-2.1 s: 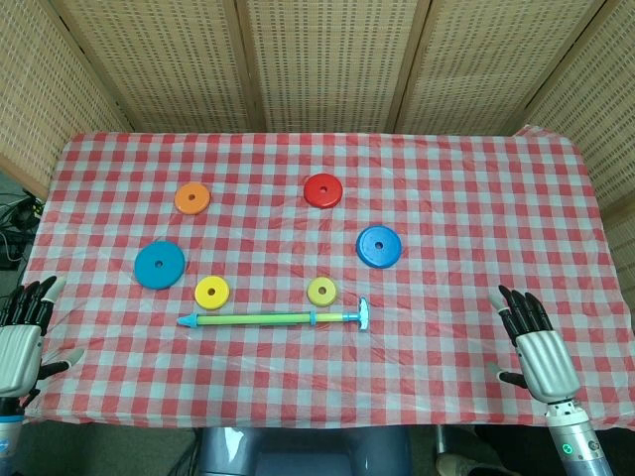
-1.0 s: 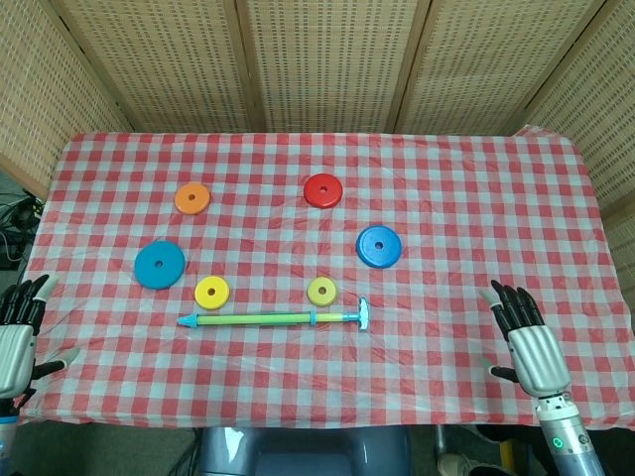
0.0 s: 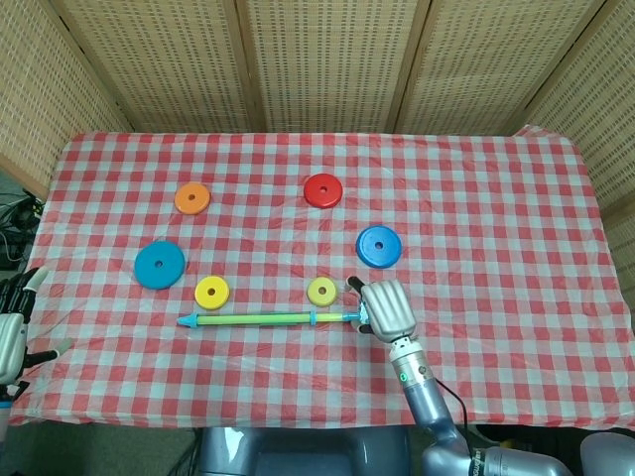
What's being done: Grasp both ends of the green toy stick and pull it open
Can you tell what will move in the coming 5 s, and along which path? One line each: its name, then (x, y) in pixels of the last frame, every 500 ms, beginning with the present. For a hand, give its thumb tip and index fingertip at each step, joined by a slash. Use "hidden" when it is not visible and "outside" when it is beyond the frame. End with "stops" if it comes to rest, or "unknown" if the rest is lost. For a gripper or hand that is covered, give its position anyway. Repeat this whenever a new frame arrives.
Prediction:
green toy stick with blue ends: (275, 318) (275, 318) (275, 318) (275, 321) (277, 333) (286, 321) (295, 287) (304, 258) (313, 257) (321, 257) (326, 258)
left hand: (70, 340)/(47, 269) (72, 340)/(49, 268) (72, 339)/(49, 268) (73, 339)/(49, 268) (75, 340)/(53, 268) (82, 334)/(64, 267) (100, 313)/(92, 256) (133, 286)/(132, 245) (182, 273)/(185, 246) (217, 274)/(221, 250) (231, 274)/(234, 250)
right hand: (353, 320)/(346, 290) (345, 323)/(341, 303) (346, 326)/(340, 309) (348, 325)/(344, 310) (353, 322)/(349, 308) (359, 304)/(356, 290) (368, 278)/(365, 261) (376, 255)/(375, 238) (384, 254)/(383, 236) (392, 256)/(391, 238) (397, 258)/(397, 239)

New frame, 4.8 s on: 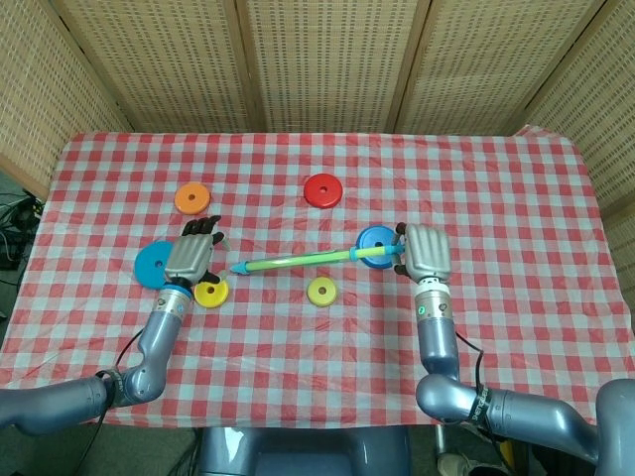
left hand: (226, 273)/(228, 249) (239, 275)/(242, 253) (247, 277)/(251, 256) (250, 277)/(253, 260) (246, 276)/(249, 258) (230, 275)/(232, 258) (203, 277)/(206, 259) (186, 278)/(189, 260) (180, 279)/(183, 260) (180, 281)/(184, 242) (162, 296)/(163, 235)
right hand: (395, 257)/(395, 239) (401, 259)/(401, 240) (405, 260)/(405, 242) (402, 264)/(402, 246) (404, 265)/(404, 247) (413, 265)/(414, 247) (429, 260)/(430, 242) (441, 259)/(444, 243) (445, 260)/(448, 245) (446, 273)/(456, 229) (451, 288)/(461, 223)

